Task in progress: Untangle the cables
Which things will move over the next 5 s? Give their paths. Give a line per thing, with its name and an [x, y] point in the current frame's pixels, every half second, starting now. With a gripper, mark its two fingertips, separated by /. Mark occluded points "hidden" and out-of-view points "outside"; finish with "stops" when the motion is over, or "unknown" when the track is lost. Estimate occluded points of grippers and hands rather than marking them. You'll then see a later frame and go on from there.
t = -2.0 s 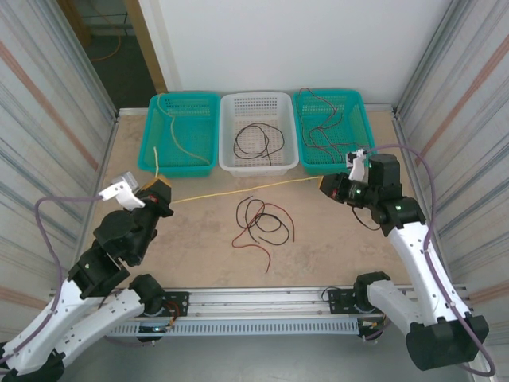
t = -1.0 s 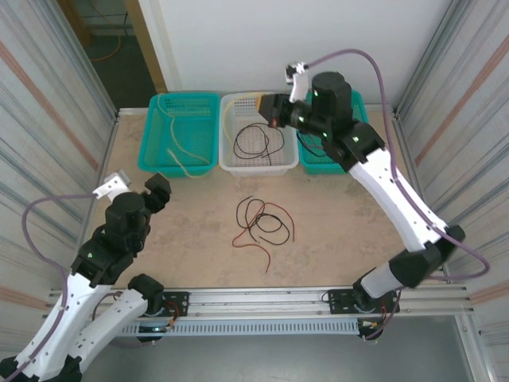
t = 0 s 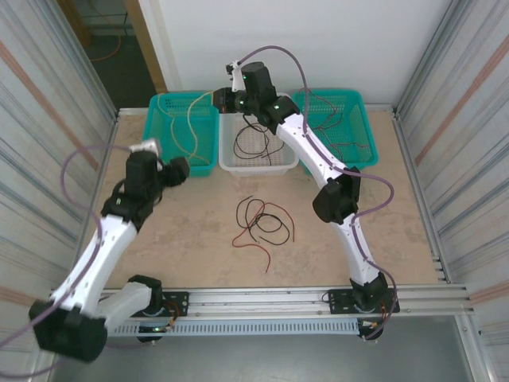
robot's left gripper: [163, 168]/[183, 162] [193, 118]/[202, 117] [195, 116]/[203, 116] [194, 130]/[199, 129] [192, 111]/[192, 111] [178, 122]/[188, 114] [178, 115]/[192, 106] [212, 175]/[225, 174] [215, 215]/[225, 213] [208, 212]/[218, 210] [204, 209]/[215, 208]
robot's right gripper: [213, 98]/[214, 98] [214, 105]/[214, 105] [217, 106]/[218, 106] [220, 106]/[220, 106] [229, 105]/[243, 105] [263, 143]/[278, 143] [269, 180]/[285, 179] [267, 206]/[281, 205] [255, 205]/[266, 204] [260, 195]/[270, 193] [257, 197]/[266, 195]

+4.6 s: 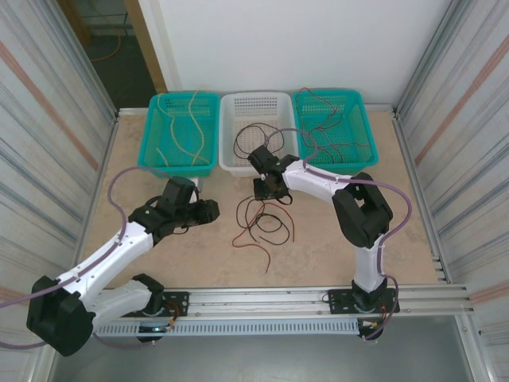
black cable: [250, 216] [254, 221] [259, 225] [263, 228] [260, 216] [257, 205] [252, 189] [251, 179] [253, 173] [258, 168] [256, 151]
red cable: [262, 232] [265, 239] [268, 247] [271, 254] stops
black cable: [271, 227] [276, 232] [280, 237] [284, 242] stops
robot's left gripper: [207, 212]/[217, 210] [203, 208]/[214, 206] [202, 207]/[214, 205] [202, 207]/[214, 205] [203, 205]/[216, 204] [207, 197]/[223, 196] [235, 166]/[248, 170] [250, 163]/[250, 163] [247, 149]/[248, 150] [256, 147]/[256, 148] [257, 150]/[258, 151]
robot's right gripper: [260, 195]/[270, 194] [257, 197]/[266, 195] [257, 206]/[265, 203] [276, 226]/[284, 224] [276, 220]/[284, 218] [275, 206]/[275, 206] [263, 169]/[264, 168] [261, 164]/[261, 164] [263, 168]/[281, 159] [294, 153]/[311, 151] [313, 145]/[328, 146]

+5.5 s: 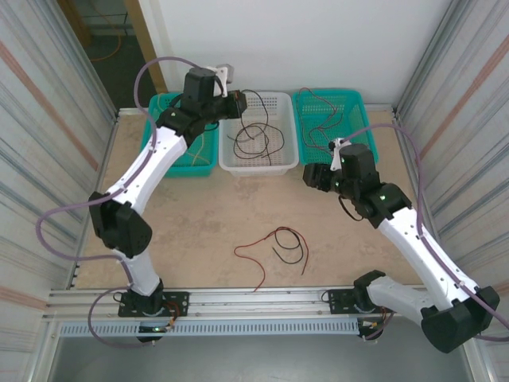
black cable: [251, 124] [254, 136] [257, 149] stops
red cable: [271, 252] [271, 252] [271, 252] [271, 252] [271, 252] [266, 237] [254, 191] [249, 171] [248, 173] stops
robot's left gripper: [245, 101]/[246, 101] [241, 97]/[256, 94] [228, 135]/[239, 136] [209, 183]/[221, 183] [183, 175]/[194, 173] [187, 174]/[197, 171] [219, 163]/[227, 164] [237, 163]/[244, 169] [236, 161]/[241, 164] [230, 150]/[234, 152] [236, 153]/[243, 162]
robot's right gripper: [307, 169]/[322, 170] [308, 179]/[324, 179] [290, 221]/[305, 219] [253, 250]/[267, 242] [243, 262]/[254, 254] [251, 250]/[252, 250] [252, 172]/[252, 172] [243, 158]/[243, 158] [240, 160]/[240, 160] [243, 164]/[243, 164] [245, 164]/[245, 164]

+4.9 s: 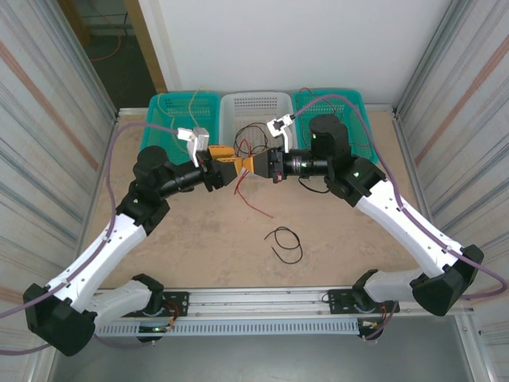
red cable: [246, 175] [247, 176] [239, 168] [270, 136] [302, 105] [328, 86] [328, 121] [328, 142] stops
black cable: [286, 243] [286, 243] [286, 243] [286, 243] [286, 243] [286, 243] [286, 243] [286, 243] [286, 243] [281, 237] [271, 215]
robot's left gripper: [234, 152]/[243, 162] [239, 151]/[244, 155] [227, 138]/[227, 138] [212, 139]/[223, 141] [211, 167]/[222, 167] [221, 181]/[229, 182] [220, 183]/[229, 184] [220, 181]/[229, 182] [220, 180]/[229, 181] [220, 180]/[229, 181] [239, 182]/[249, 186]
robot's right gripper: [246, 163]/[246, 163] [244, 166]/[244, 166] [239, 166]/[239, 166] [251, 144]/[252, 144] [309, 75]/[309, 75] [340, 67]/[340, 67] [329, 101]/[339, 107] [286, 200]/[301, 198] [291, 238]/[302, 235] [294, 236]/[295, 236] [281, 207]/[281, 206]

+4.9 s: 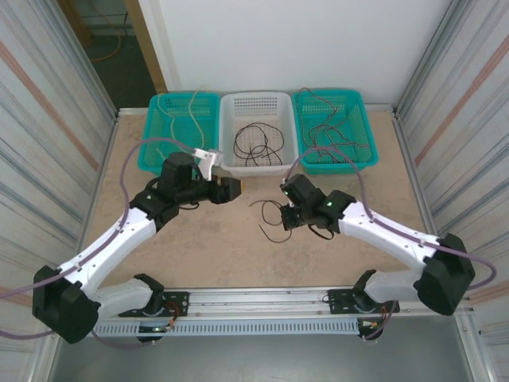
black cable: [274, 218] [260, 203] [260, 201] [254, 195] [228, 173] [239, 161] [246, 149] [247, 142] [257, 143] [264, 136] [267, 116]
robot's left gripper: [232, 182]/[244, 185] [244, 183]/[252, 189] [238, 181]/[245, 185] [239, 190]/[242, 191] [226, 176]/[227, 176] [223, 148]/[224, 148] [233, 134]/[233, 134] [240, 121]/[240, 121] [238, 110]/[239, 110] [235, 102]/[235, 102] [240, 93]/[240, 93]
robot's right gripper: [287, 214]/[287, 214] [271, 196]/[272, 196] [272, 194]/[272, 194] [272, 193]/[273, 193] [269, 198]/[276, 193] [269, 172]/[288, 162] [245, 161]/[256, 154] [246, 169]/[254, 166] [254, 169]/[254, 169] [269, 167]/[270, 167] [271, 163]/[278, 163]

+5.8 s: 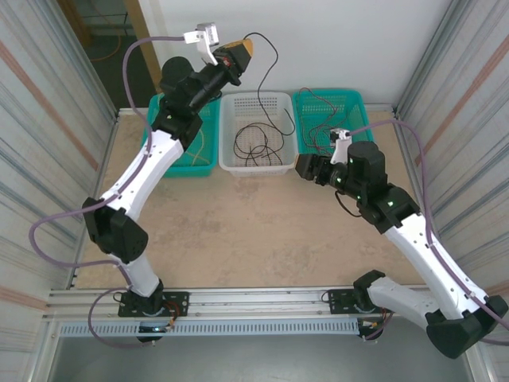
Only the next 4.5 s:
black cable: [270, 87] [266, 100] [262, 114] [258, 128] [257, 142] stops
robot's left gripper: [249, 43]/[250, 43] [257, 59]/[258, 59] [260, 69]/[260, 69] [254, 86]/[262, 84] [238, 94]/[251, 90] [165, 138]/[197, 141] [119, 198]/[149, 193] [137, 188]/[165, 185] [153, 185]/[179, 185] [153, 180]/[180, 180]
robot's right gripper: [298, 158]/[312, 158] [306, 161]/[321, 162] [306, 162]/[322, 163] [306, 162]/[321, 163] [311, 161]/[329, 163] [334, 152]/[364, 158] [382, 185]/[407, 205] [359, 183]/[385, 192] [348, 176]/[375, 182] [348, 175]/[375, 181]

